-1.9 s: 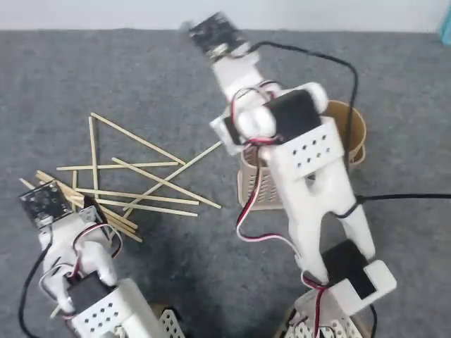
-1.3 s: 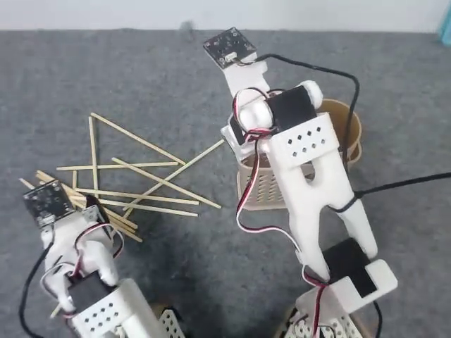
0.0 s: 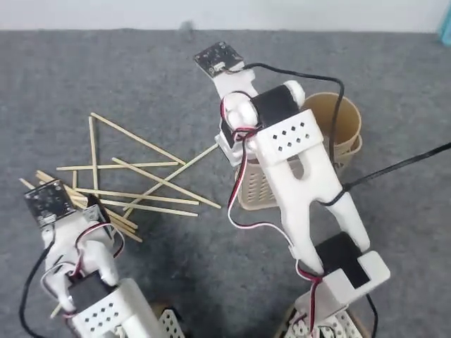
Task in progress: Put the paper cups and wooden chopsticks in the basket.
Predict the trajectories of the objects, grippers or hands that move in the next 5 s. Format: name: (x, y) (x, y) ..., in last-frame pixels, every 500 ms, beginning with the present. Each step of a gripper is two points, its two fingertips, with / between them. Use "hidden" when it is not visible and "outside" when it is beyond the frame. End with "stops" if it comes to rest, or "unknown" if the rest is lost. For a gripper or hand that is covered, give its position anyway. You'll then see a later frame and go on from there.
beige plastic basket: (293, 155) (282, 148) (270, 141) (270, 141) (271, 140) (270, 140) (267, 141) (264, 142) stops
stack of brown paper cups: (327, 132) (310, 120) (293, 107) (297, 113) (301, 119) (302, 123) (298, 124) (294, 124) stops
left gripper: (60, 212)/(89, 195) (60, 212)/(90, 195) (61, 211)/(90, 195) (61, 210)/(91, 194) (62, 209)/(92, 192) (56, 212)/(85, 194) (40, 220)/(65, 200) (24, 228)/(46, 206) (18, 233)/(38, 211) (27, 236)/(48, 214) (34, 238)/(56, 218)
right gripper: (244, 142)/(254, 137) (234, 131)/(243, 127) (225, 120)/(232, 117) (224, 120)/(236, 115) (223, 120)/(241, 113) (212, 128)/(232, 119) (185, 150)/(202, 138) (157, 172)/(172, 156) (142, 184)/(154, 168) stops

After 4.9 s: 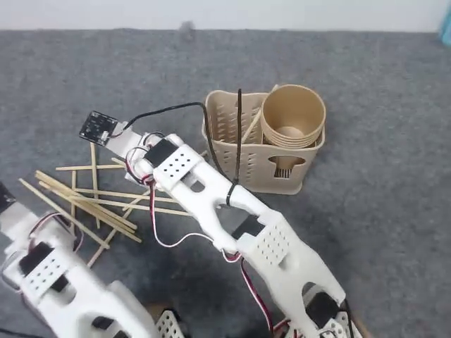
wooden chopstick: (167, 183) (167, 183) hidden hidden (169, 182) (168, 167) (167, 152) (180, 126) (204, 91) (222, 65) (229, 58)
right gripper: (144, 184)/(156, 170) (142, 183)/(152, 169) (142, 179)/(148, 170) (143, 175)/(146, 171) (143, 170)/(146, 166) (133, 152)/(137, 147) (124, 133)/(128, 127) (145, 102)/(151, 97) (187, 62)/(194, 59) (219, 34)/(228, 31) (228, 21)/(236, 19)

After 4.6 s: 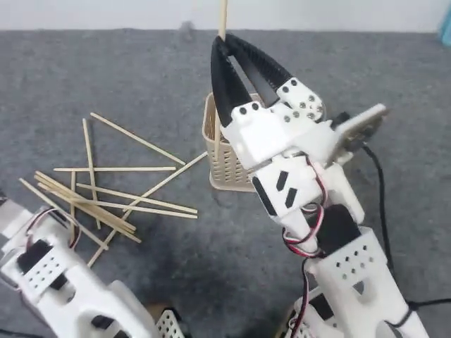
wooden chopstick: (221, 67) (231, 56) (239, 87) (235, 113) (218, 137) (214, 138) stops
left gripper: (34, 237)/(56, 217) (34, 237)/(56, 217) (34, 237)/(56, 217) (34, 237)/(56, 217) (34, 237)/(56, 217) (33, 237)/(55, 216) (28, 231)/(48, 211) (25, 215)/(44, 195) (22, 199)/(39, 179) (25, 190)/(31, 184) (7, 183)/(11, 180)
right gripper: (218, 37)/(226, 34) (231, 17)/(239, 15) (237, 52)/(244, 50) (236, 85)/(244, 83) (236, 94)/(247, 89) (215, 151)/(227, 141) (160, 214)/(168, 205) (160, 217)/(168, 207) stops

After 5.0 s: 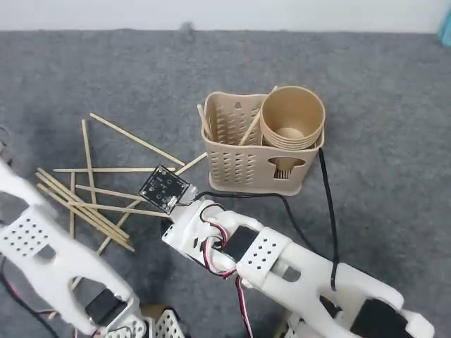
wooden chopstick: (214, 138) (214, 138) (214, 138) (215, 136) (217, 130) (220, 124) stops
wooden chopstick: hidden hidden hidden hidden hidden hidden (182, 69) (206, 99) (224, 122) stops
left gripper: (7, 183)/(11, 180) outside outside (17, 84)/(18, 82) (59, 52)/(64, 51) (101, 19)/(110, 19) (145, 8)/(160, 10) (189, 29)/(216, 36) (212, 48)/(253, 60) (99, 116)/(143, 112) (75, 175)/(111, 163)
right gripper: (161, 220)/(169, 210) (161, 220)/(169, 210) (166, 207)/(173, 199) (187, 193)/(194, 186) (234, 176)/(241, 171) (281, 159)/(288, 155) (318, 153)/(325, 150) (340, 163)/(346, 161) (358, 171)/(363, 170) (363, 150)/(367, 150) (363, 109)/(371, 109)

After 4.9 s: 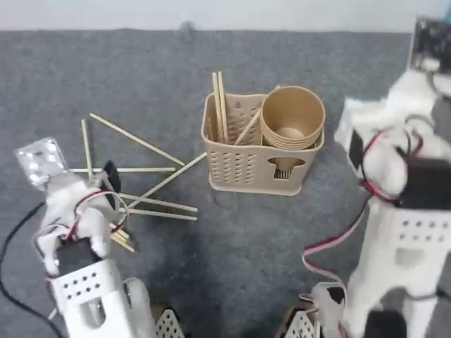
beige plastic basket: (262, 142) (262, 142) (263, 140) (263, 139) (281, 135) (294, 133) (297, 132) (298, 133) (303, 165) (302, 169) (294, 156)
stack of brown paper cups: (291, 124) (291, 124) (293, 119) (292, 118) (312, 118) (325, 117) (328, 116) (330, 115) (348, 152) (346, 149) (329, 129)
wooden chopstick: (251, 125) (251, 125) (252, 120) (252, 119) (269, 118) (281, 117) (284, 116) (285, 116) (300, 148) (309, 185) (298, 170)
wooden chopstick: (219, 121) (219, 121) (221, 117) (221, 115) (242, 112) (253, 111) (253, 111) (257, 110) (272, 148) (302, 188) (299, 173)
wooden chopstick: (224, 120) (224, 120) (225, 116) (225, 115) (248, 112) (260, 111) (260, 110) (262, 110) (276, 147) (303, 190) (301, 175)
left gripper: (73, 173)/(110, 161) (82, 183)/(117, 171) (82, 183)/(117, 171) (82, 183)/(117, 171) (82, 183)/(117, 171) (82, 183)/(117, 171) (82, 183)/(117, 171) (85, 177)/(121, 166) (114, 159)/(154, 155) (113, 161)/(151, 160) (110, 173)/(145, 171)
right gripper: (373, 113)/(379, 113) (323, 95)/(337, 95) (315, 102)/(333, 102) (314, 109)/(321, 109) (335, 110)/(342, 110) (346, 109)/(356, 111) (347, 108)/(361, 109) (361, 111)/(376, 113) (377, 153)/(391, 158) (359, 144)/(375, 147) (348, 118)/(365, 120)

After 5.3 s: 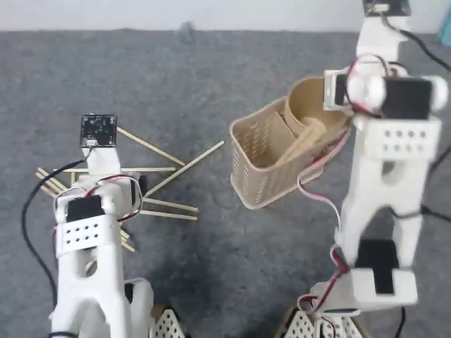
beige plastic basket: (288, 148) (288, 148) (288, 148) (290, 137) (301, 122) (299, 119) stops
stack of brown paper cups: (316, 116) (318, 116) (318, 116) (318, 107) (334, 101) (330, 101) stops
wooden chopstick: (289, 154) hidden (289, 154) hidden hidden hidden hidden (286, 123) stops
wooden chopstick: (291, 156) hidden (291, 156) hidden hidden hidden hidden (288, 125) stops
wooden chopstick: (295, 158) hidden (295, 158) hidden hidden hidden hidden (292, 127) stops
left gripper: (109, 180)/(143, 177) (69, 201)/(98, 189) (73, 211)/(101, 201) (73, 211)/(101, 201) (73, 211)/(101, 201) (72, 211)/(101, 201) (56, 220)/(83, 205) (24, 232)/(47, 211) (10, 229)/(32, 206) (12, 225)/(33, 201) (14, 224)/(35, 200)
right gripper: (343, 102)/(360, 104) (266, 129)/(282, 123) (234, 144)/(248, 137) (245, 123)/(259, 118) (258, 102)/(273, 98) (253, 92)/(268, 88) (222, 97)/(238, 92) (182, 126)/(198, 123) (182, 142)/(197, 141) (180, 157)/(194, 154) (163, 177)/(176, 168)

